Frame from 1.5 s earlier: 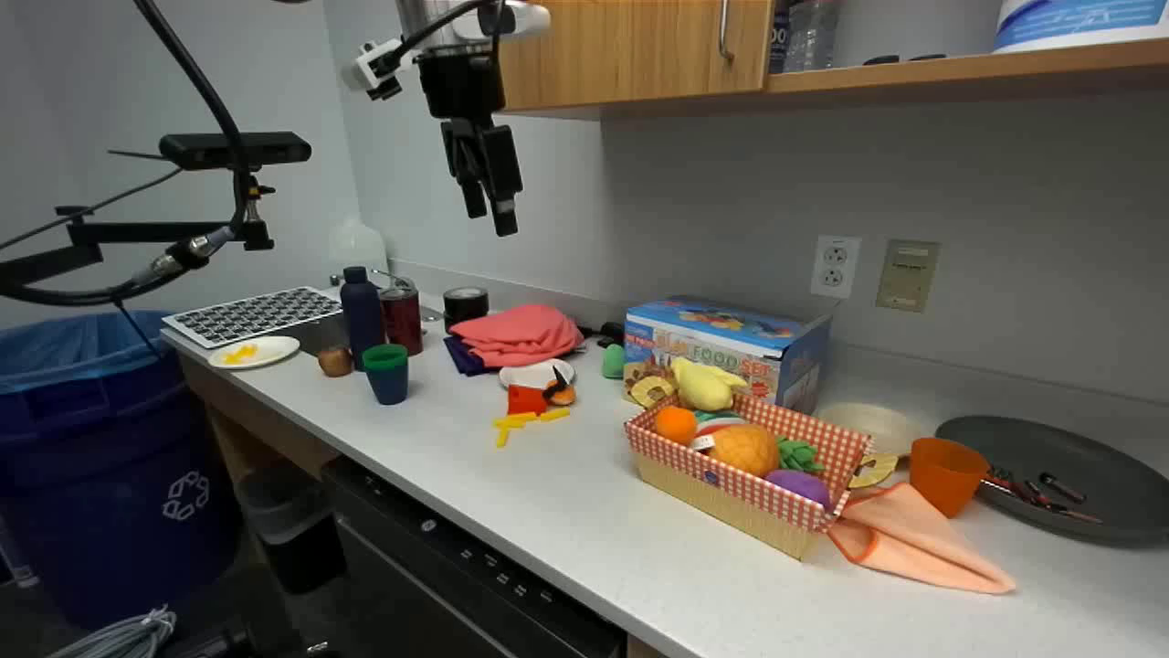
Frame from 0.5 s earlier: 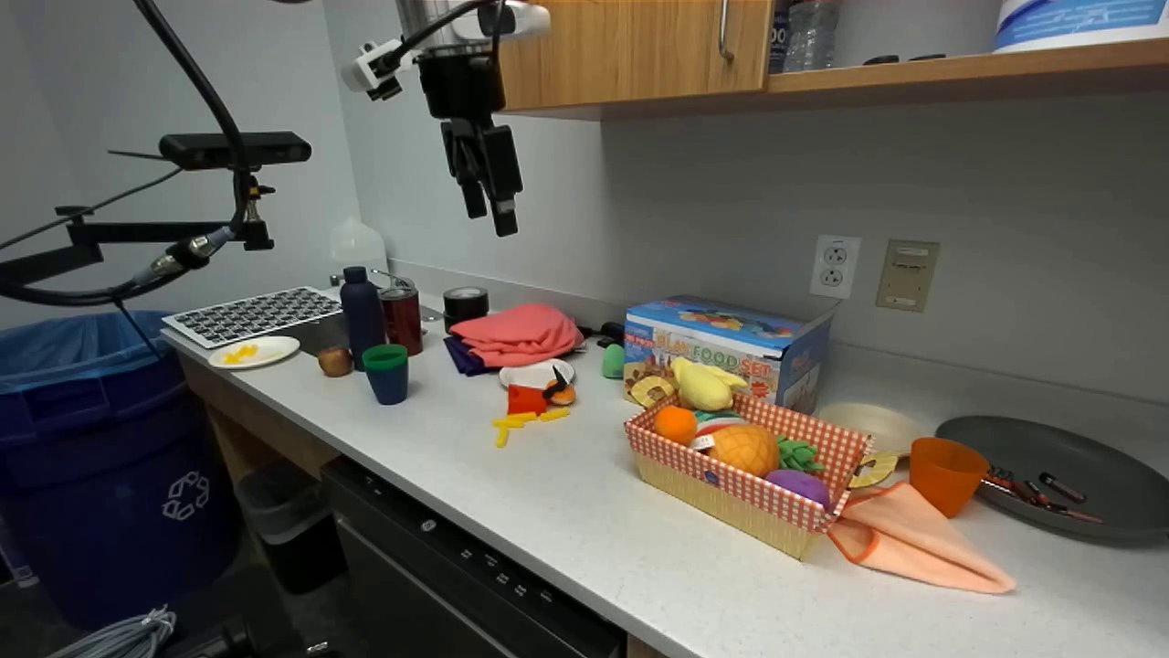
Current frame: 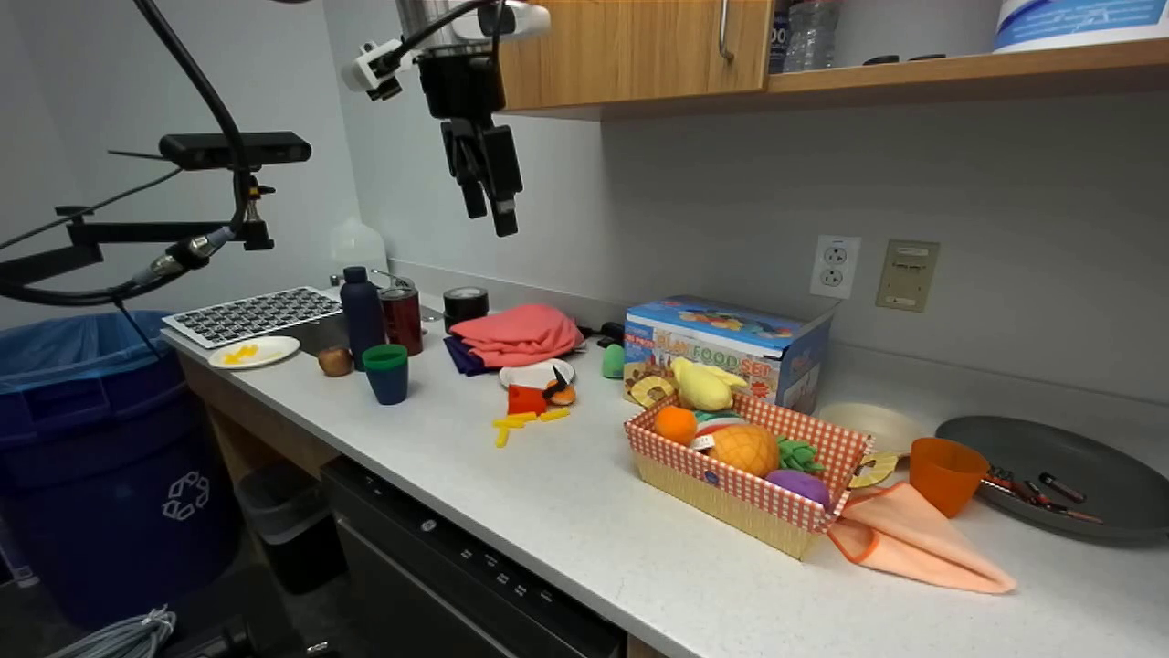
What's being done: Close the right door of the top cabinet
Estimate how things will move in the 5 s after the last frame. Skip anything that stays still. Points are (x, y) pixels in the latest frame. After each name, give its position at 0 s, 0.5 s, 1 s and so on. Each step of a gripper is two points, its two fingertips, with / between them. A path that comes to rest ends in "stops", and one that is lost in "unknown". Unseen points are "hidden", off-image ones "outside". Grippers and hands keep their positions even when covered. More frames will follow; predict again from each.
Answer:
gripper: (507, 233)/(480, 217) (508, 233)/(480, 217) (523, 226)/(499, 209) (529, 229)/(508, 213) (528, 231)/(507, 216) (516, 169)/(498, 183) (519, 141)/(502, 168) (563, 102)/(543, 144) outside/(716, 6) outside outside

